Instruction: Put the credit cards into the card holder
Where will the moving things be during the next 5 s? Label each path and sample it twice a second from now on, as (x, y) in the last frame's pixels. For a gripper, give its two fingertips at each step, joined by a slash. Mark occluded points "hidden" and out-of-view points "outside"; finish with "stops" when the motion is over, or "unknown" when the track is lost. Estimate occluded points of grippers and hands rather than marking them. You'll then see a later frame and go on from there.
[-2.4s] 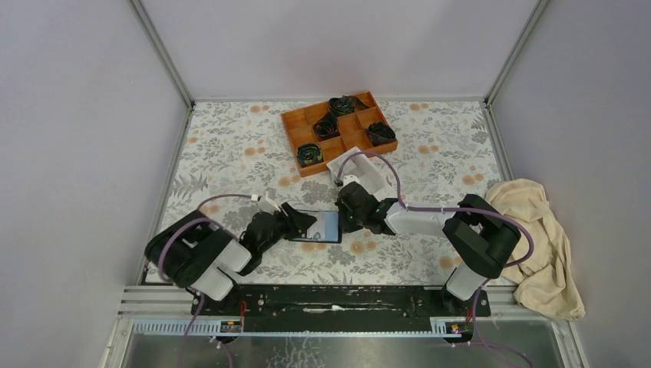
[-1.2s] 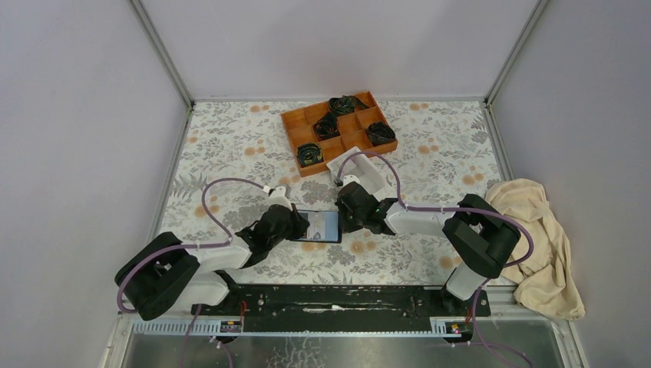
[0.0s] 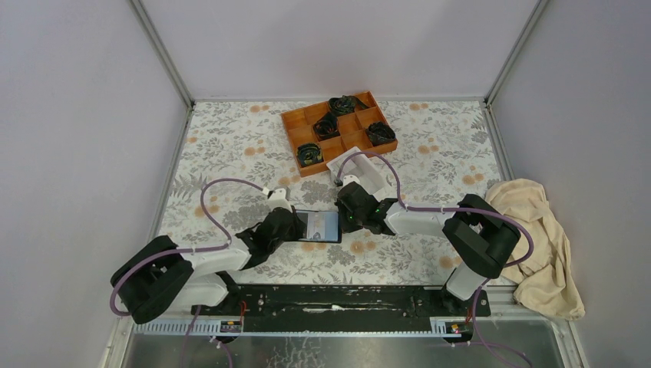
robot's left gripper: (305, 224)/(305, 224) (312, 225)/(312, 225) (314, 225)/(314, 225) (312, 218)/(312, 218) (307, 223)/(307, 223) (311, 221)/(311, 221) (315, 222)/(315, 222) (316, 223)/(316, 223) (304, 212)/(314, 211) (290, 223)/(304, 222) (287, 220)/(301, 217)
robot's right gripper: (340, 225)/(340, 225) (340, 225)/(340, 225) (340, 225)/(340, 225) (340, 225)/(340, 225) (340, 225)/(340, 225) (340, 225)/(340, 225) (340, 225)/(340, 225) (340, 225)/(340, 225) (341, 226)/(345, 225) (333, 207)/(346, 201) (340, 167)/(358, 160)

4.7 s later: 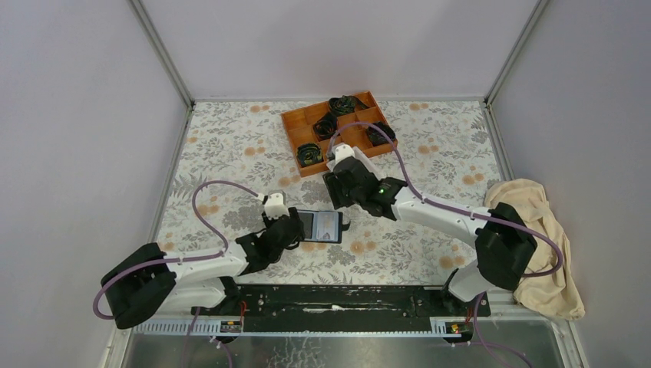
robot's left gripper: (289, 225)/(302, 223) (290, 211)/(305, 208) (308, 192)/(323, 189) (313, 189)/(327, 185) (321, 184)/(334, 180) (324, 183)/(337, 180) stops
robot's right gripper: (332, 196)/(346, 189) (345, 166)/(362, 159) (350, 161)/(365, 156) (346, 161)/(358, 158) (345, 161)/(353, 160) (347, 160)/(351, 159) (348, 161)/(352, 160) (348, 160)/(352, 160) (348, 160)/(352, 159) (349, 158)/(351, 158) (356, 156)/(356, 156)

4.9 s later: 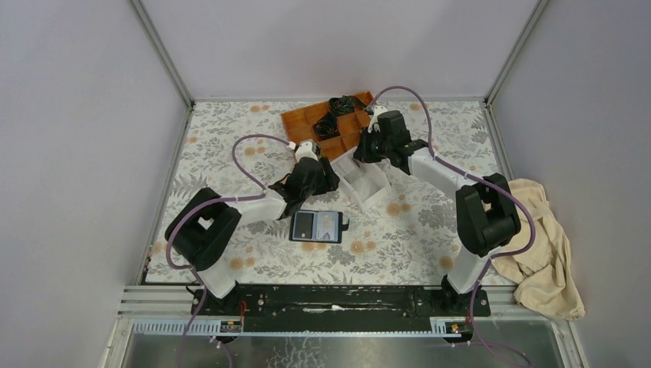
white card with black stripe: (356, 169) (363, 169) (369, 172) (372, 188) (368, 211) (362, 226) (359, 227) (354, 228) (344, 221) (342, 219) (340, 217)
robot's left gripper: (323, 180)/(337, 177) (321, 171)/(336, 168) (321, 172)/(336, 170) (331, 185)/(344, 186) (349, 198)/(359, 206) (354, 212)/(361, 220) (360, 223)/(361, 227) (355, 224)/(355, 224) (341, 219)/(341, 219) (338, 213)/(338, 213) (339, 212)/(339, 212)
robot's right gripper: (355, 156)/(355, 156) (365, 158)/(365, 158) (372, 161)/(372, 161) (378, 174)/(378, 174) (373, 207)/(373, 207) (368, 215)/(368, 215) (365, 216)/(365, 216) (362, 216)/(367, 214) (360, 213)/(367, 210) (350, 222)/(356, 220) (345, 217)/(351, 216)

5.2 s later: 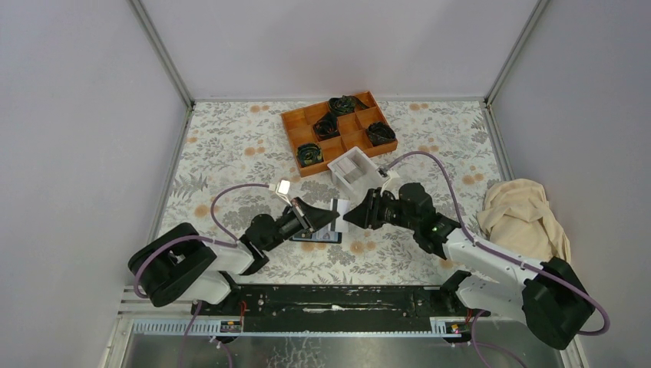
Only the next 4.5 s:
white card with black stripe: (339, 216) (337, 218) (338, 216) (340, 216) (341, 218) (342, 219) (343, 220) (338, 221) (331, 221) (325, 221)
robot's left gripper: (339, 212)/(339, 212) (338, 215)/(338, 214) (322, 210)/(326, 207) (299, 216)/(306, 211) (294, 219)/(300, 215) (293, 221)/(299, 217) stops

